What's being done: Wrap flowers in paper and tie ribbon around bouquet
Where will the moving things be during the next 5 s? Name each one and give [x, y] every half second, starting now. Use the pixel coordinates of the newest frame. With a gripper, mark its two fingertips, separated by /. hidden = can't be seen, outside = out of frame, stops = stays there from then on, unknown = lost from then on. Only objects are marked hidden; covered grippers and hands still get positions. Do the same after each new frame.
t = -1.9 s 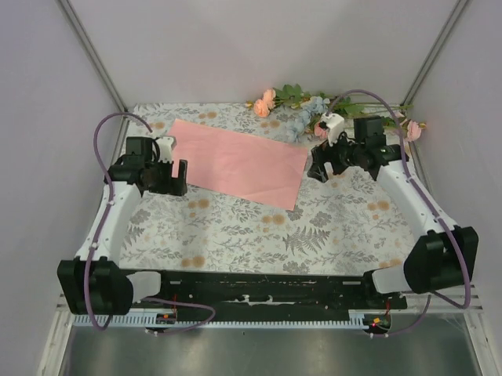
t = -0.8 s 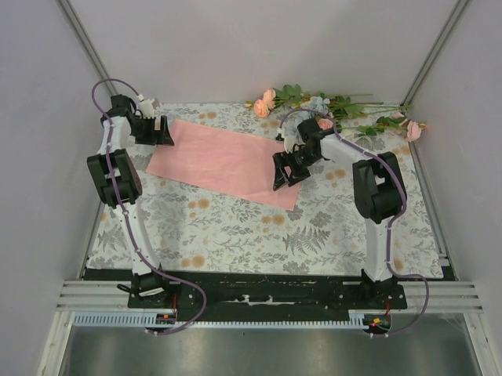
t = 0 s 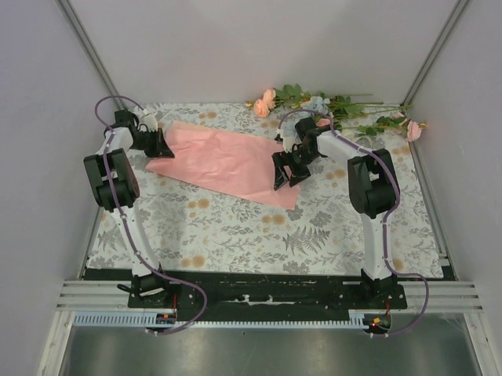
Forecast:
pink wrapping paper: [228, 164] [204, 121] [187, 152] [197, 175] [225, 195] [232, 201] stops
pink rose stem with bud: [380, 129] [380, 129] [380, 129] [380, 129] [380, 129] [380, 129] [380, 129] [380, 129] [387, 125] [381, 124] [334, 139]
robot's left gripper: [175, 156]/[175, 156] [143, 122]/[143, 122] [192, 208]/[192, 208] [203, 245]/[203, 245] [206, 236]/[196, 259] [193, 188]/[202, 211] [195, 187]/[208, 197] [199, 166]/[212, 177] [200, 167]/[213, 178] [201, 145]/[215, 156] [221, 117]/[236, 129]
robot's right gripper: [275, 189]/[289, 186] [279, 149]/[292, 144] [304, 135]/[317, 129] [284, 154]/[297, 146] [268, 175]/[278, 170] [282, 181]/[294, 174] [344, 121]/[361, 103] [397, 135]/[411, 117] [406, 130]/[409, 126] [440, 83]/[440, 83] [451, 39]/[451, 39]

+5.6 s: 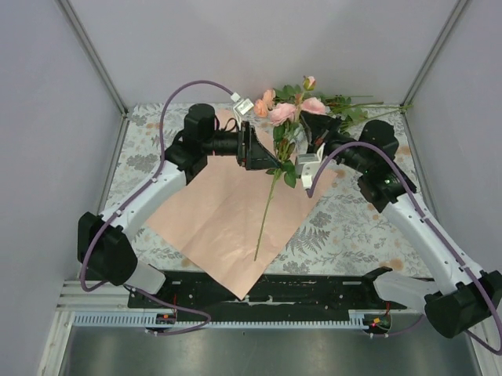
pink rose stem with bud: [282, 155] [248, 144] [225, 147] [222, 163] stops
peach rose stem: [306, 101] [306, 101] [306, 101] [306, 101] [306, 101] [306, 101] [305, 101] [302, 102] [324, 24] [347, 30] [316, 65]
blue flower stem: [325, 110] [325, 110] [325, 110] [325, 111] [324, 115] [323, 115] [321, 114] [316, 110] [346, 43] [355, 43] [322, 81]
large pink rose stem: [353, 118] [353, 121] [353, 123] [353, 123] [353, 123] [352, 121] [351, 119] [348, 117] [378, 61] [375, 69] [347, 105]
white flower stem: [347, 106] [347, 106] [347, 106] [347, 106] [347, 106] [347, 106] [346, 105] [344, 104] [367, 43] [345, 53] [304, 95]
cream ribbon: [347, 142] [347, 142] [347, 142] [348, 143] [350, 145] [348, 144] [345, 143] [341, 141] [335, 127] stops
robot's left gripper: [275, 157]/[281, 164] [244, 144]/[244, 144] [229, 154]/[229, 154] [210, 161]/[224, 158] [196, 131]/[213, 133] [206, 137]/[220, 139] [207, 136]/[221, 138] [206, 136]/[221, 137] [201, 129]/[217, 130] [186, 123]/[202, 123] [211, 107]/[218, 113]
robot's right gripper: [301, 113]/[301, 113] [282, 121]/[286, 97] [288, 161]/[293, 148] [298, 186]/[303, 177] [345, 126]/[357, 106] [363, 126]/[367, 104] [355, 110]/[356, 90] [350, 95]/[350, 95] [388, 42]/[388, 42] [364, 68]/[364, 68] [292, 169]/[292, 169]

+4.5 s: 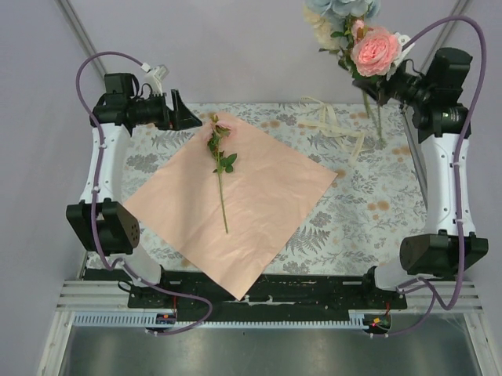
peach rose stem: [349, 31] [312, 69] [276, 106] [244, 131] [227, 151] [212, 168] [215, 166] [216, 164] [216, 164] [215, 164] [208, 168]
blue flower stem: [355, 43] [319, 85] [282, 127] [259, 151] [259, 145] [257, 138] [247, 133] [249, 148] [249, 142] stops
large pink rose stem: [374, 70] [344, 108] [314, 145] [293, 166] [285, 158] [277, 150] [263, 143] [256, 152] [266, 143] [251, 135] [230, 157]
white flower stem: [343, 55] [300, 99] [257, 143] [232, 165] [237, 158] [241, 152] [236, 148] [242, 164] stops
robot's left gripper: [187, 122]/[202, 123] [213, 104]/[220, 110] [233, 102]/[233, 101] [204, 71]/[204, 71] [207, 127]/[207, 127] [214, 152]/[214, 151] [215, 144]/[215, 144] [214, 149]/[216, 147] [214, 151]/[215, 150] [208, 148]/[215, 142] [203, 138]/[211, 137]
robot's right gripper: [357, 77]/[357, 77] [289, 174]/[289, 174] [279, 194]/[279, 194] [276, 194]/[276, 194] [266, 171]/[266, 171] [259, 160]/[259, 160] [243, 156]/[243, 156] [236, 162]/[245, 166] [257, 152]/[257, 152] [233, 142]/[242, 145] [245, 146]/[259, 148]

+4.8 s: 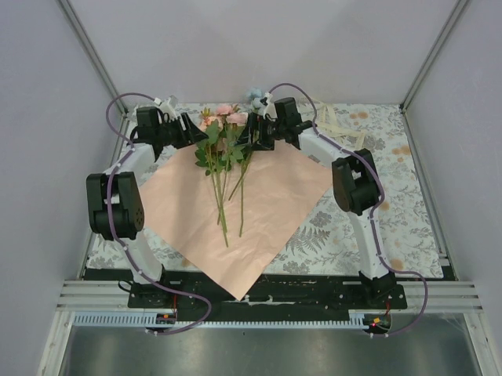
peach rose stem: [213, 166] [199, 174] [196, 177] [194, 180] [197, 177] [204, 169] [211, 161] [201, 164] [194, 167] stops
blue flower stem: [249, 143] [249, 143] [260, 132] [272, 121] [271, 123] [261, 136] [251, 148] stops
white flower stem: [242, 164] [242, 164] [250, 156] [258, 146] [261, 149] [260, 161] [259, 173] stops
robot's left gripper: [199, 140]/[208, 137] [226, 147]/[233, 148] [212, 143]/[220, 144] [188, 147]/[198, 145] [180, 172]/[193, 167] [190, 171]/[190, 171] [210, 152]/[211, 152] [158, 154]/[174, 151] [143, 192]/[160, 188] stops
robot's right gripper: [236, 145]/[250, 149] [261, 134]/[271, 136] [251, 145]/[259, 148] [265, 136]/[265, 136] [264, 138]/[264, 138] [247, 154]/[249, 155] [272, 134]/[280, 134] [305, 156]/[317, 150] [319, 174]/[332, 168] [313, 173]/[327, 169] [320, 177]/[333, 177]

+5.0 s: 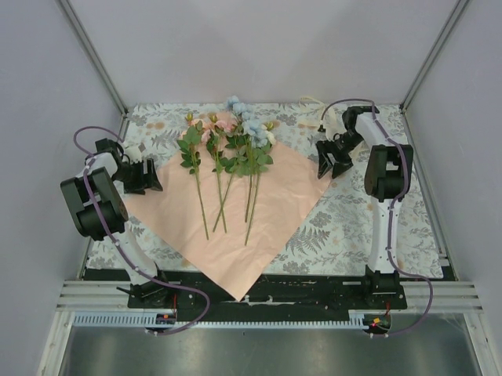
pink wrapping paper: [231, 202] [231, 202] [231, 202] [231, 202] [230, 202] [238, 202] [246, 204] [247, 199] [248, 194] stops
pink rose stem with bud: [220, 163] [220, 163] [220, 163] [220, 163] [220, 163] [225, 163] [235, 166] [237, 162] [239, 158] stops
peach rose stem: [195, 166] [195, 166] [195, 166] [195, 166] [195, 166] [200, 167] [210, 167] [211, 163] [213, 160] stops
blue flower stem: [250, 149] [250, 149] [250, 149] [250, 149] [250, 149] [254, 149] [266, 151] [269, 148] [271, 145] stops
large pink rose stem: [229, 161] [229, 161] [229, 161] [229, 161] [229, 161] [236, 161] [246, 163] [248, 160] [249, 157] stops
white flower stem: [259, 174] [259, 174] [259, 174] [259, 174] [259, 174] [266, 174] [276, 176] [278, 172] [279, 168] stops
robot's left gripper: [146, 192]/[162, 189] [152, 190]/[167, 187] [153, 187]/[168, 184] [153, 186]/[168, 184] [154, 186]/[168, 183] [151, 181]/[167, 179] [164, 176]/[177, 175] [187, 168]/[187, 168] [190, 157]/[193, 156] [182, 155]/[195, 173] [243, 252]/[233, 275]
robot's right gripper: [318, 177]/[331, 177] [314, 176]/[314, 176] [320, 173]/[336, 170] [311, 177]/[327, 179] [316, 180]/[316, 180] [343, 171]/[343, 171] [348, 183]/[348, 183] [349, 182]/[349, 182] [350, 170]/[351, 170] [341, 166]/[352, 163] [305, 204]/[311, 204]

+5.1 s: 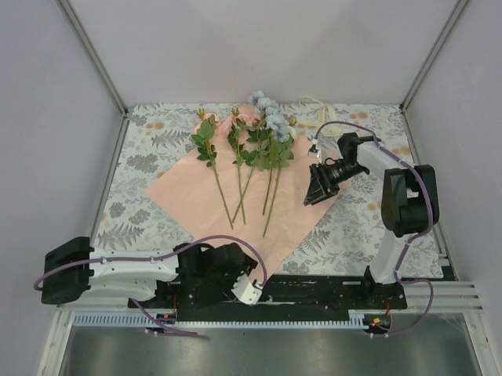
pink wrapping paper: [250, 194] [252, 194] [250, 184] [251, 178] stops
robot's left gripper: [247, 258]/[236, 279] [249, 264]/[249, 264] [250, 223]/[250, 223] [247, 193]/[247, 193] [246, 191]/[246, 191] [246, 190]/[246, 190] [225, 173]/[234, 179] [251, 223]/[262, 221] [229, 226]/[240, 218] [219, 227]/[232, 227] [201, 235]/[215, 231]
robot's right gripper: [304, 203]/[310, 203] [300, 202]/[307, 202] [298, 190]/[307, 187] [293, 193]/[300, 190] [290, 197]/[298, 194] [279, 213]/[282, 213] [284, 221]/[287, 221] [284, 221]/[287, 221] [285, 221]/[288, 221] [287, 221]/[290, 221] [291, 220]/[294, 221]

